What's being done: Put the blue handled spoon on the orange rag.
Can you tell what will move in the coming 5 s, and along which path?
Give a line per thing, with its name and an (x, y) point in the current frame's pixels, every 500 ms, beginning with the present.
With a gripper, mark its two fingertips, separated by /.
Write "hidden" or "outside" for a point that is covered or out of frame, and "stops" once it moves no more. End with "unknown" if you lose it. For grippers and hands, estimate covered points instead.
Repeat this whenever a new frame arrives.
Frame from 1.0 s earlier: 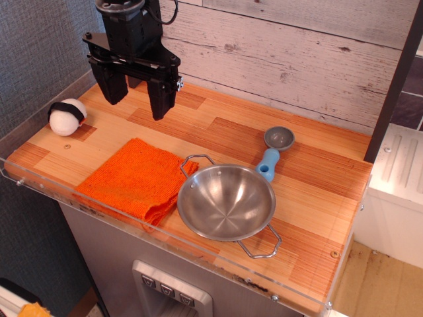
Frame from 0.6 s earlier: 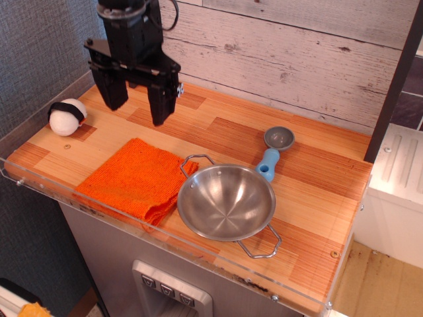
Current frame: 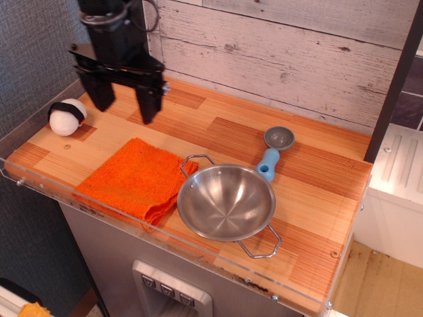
blue handled spoon: (274, 152) (274, 152) (274, 152) (274, 152) (273, 152) (250, 124) (207, 110) (174, 119) (141, 127) (134, 150) (128, 172)
black robot gripper: (104, 109)/(147, 122) (173, 106)/(218, 119) (223, 139)/(269, 153) (245, 158)/(287, 171) (253, 169)/(277, 178) (228, 139)/(254, 149) (184, 126)/(209, 135) (148, 136)/(171, 145) (113, 145)/(133, 155) (104, 157)/(127, 170) (95, 170)/(122, 184)

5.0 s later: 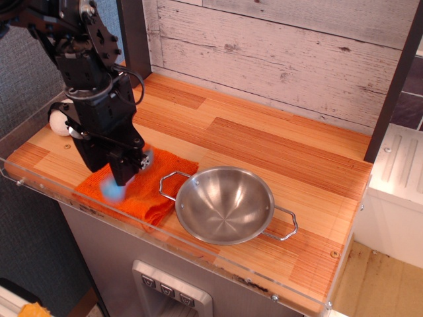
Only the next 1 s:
blue handled spoon: (128, 172) (137, 177) (137, 177)
black robot gripper: (95, 170)/(122, 184) (115, 133)/(152, 155) (129, 108)/(168, 128)

